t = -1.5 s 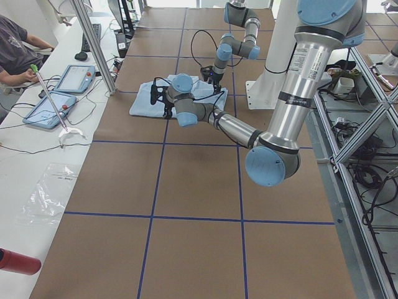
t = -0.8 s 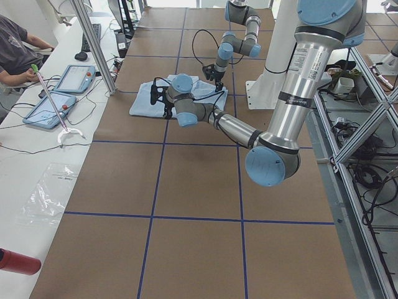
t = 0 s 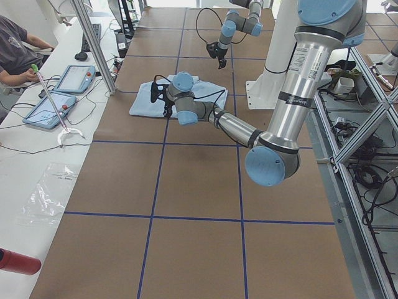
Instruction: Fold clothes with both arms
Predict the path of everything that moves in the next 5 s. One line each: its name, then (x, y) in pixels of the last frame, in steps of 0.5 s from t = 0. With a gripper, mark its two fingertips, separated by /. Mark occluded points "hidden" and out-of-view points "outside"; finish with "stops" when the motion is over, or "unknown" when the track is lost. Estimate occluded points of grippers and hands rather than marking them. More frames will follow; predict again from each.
robot's left gripper: (164, 114)/(165, 97) (165, 113)/(165, 97) (165, 113)/(165, 96) (165, 114)/(166, 97) (164, 114)/(164, 98) (163, 115)/(164, 98) (163, 115)/(164, 99) (163, 115)/(164, 99) (163, 116)/(164, 100) (164, 116)/(164, 99) (181, 116)/(179, 100)
robot's right gripper: (220, 69)/(214, 59) (221, 63)/(216, 53) (220, 71)/(220, 62) (219, 81)/(227, 78) (216, 83)/(227, 83) (215, 86)/(226, 86) (215, 87)/(226, 87) (215, 90)/(225, 89) (216, 90)/(222, 90) (218, 89)/(219, 89) (219, 85)/(219, 85)

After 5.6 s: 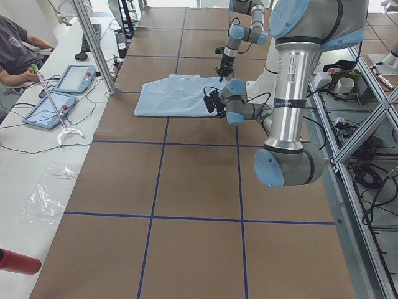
robot's left gripper: (215, 115)/(209, 101) (227, 118)/(221, 106) (229, 118)/(224, 109) (228, 116)/(225, 111) (226, 106)/(226, 106) (230, 86)/(229, 86) (222, 72)/(222, 72) (187, 83)/(187, 83) (159, 96)/(159, 96) (145, 111)/(143, 101) (145, 115)/(145, 101)
robot's right gripper: (221, 82)/(221, 82) (221, 82)/(221, 82) (221, 82)/(221, 82) (221, 82)/(221, 82) (221, 80)/(221, 80) (225, 71)/(225, 71) (215, 60)/(215, 60) (184, 69)/(184, 69) (164, 78)/(164, 78) (150, 75)/(157, 74) (150, 61)/(158, 57)

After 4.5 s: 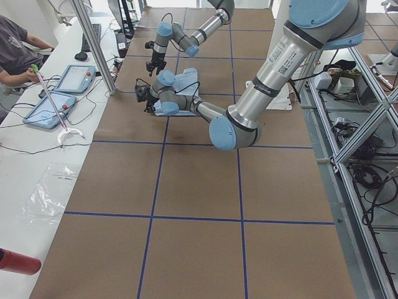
robot's left gripper: (145, 111)/(143, 101) (145, 115)/(145, 101) (140, 137)/(148, 122) (147, 154)/(158, 139) (141, 176)/(152, 159) (137, 186)/(149, 168) (136, 184)/(149, 166) (137, 180)/(150, 163) (139, 177)/(152, 159) (140, 172)/(153, 155) (140, 172)/(153, 155)
robot's right gripper: (150, 75)/(157, 74) (150, 61)/(158, 57) (163, 39)/(166, 33) (174, 19)/(175, 14) (180, 9)/(179, 4) (182, 8)/(182, 2) stops

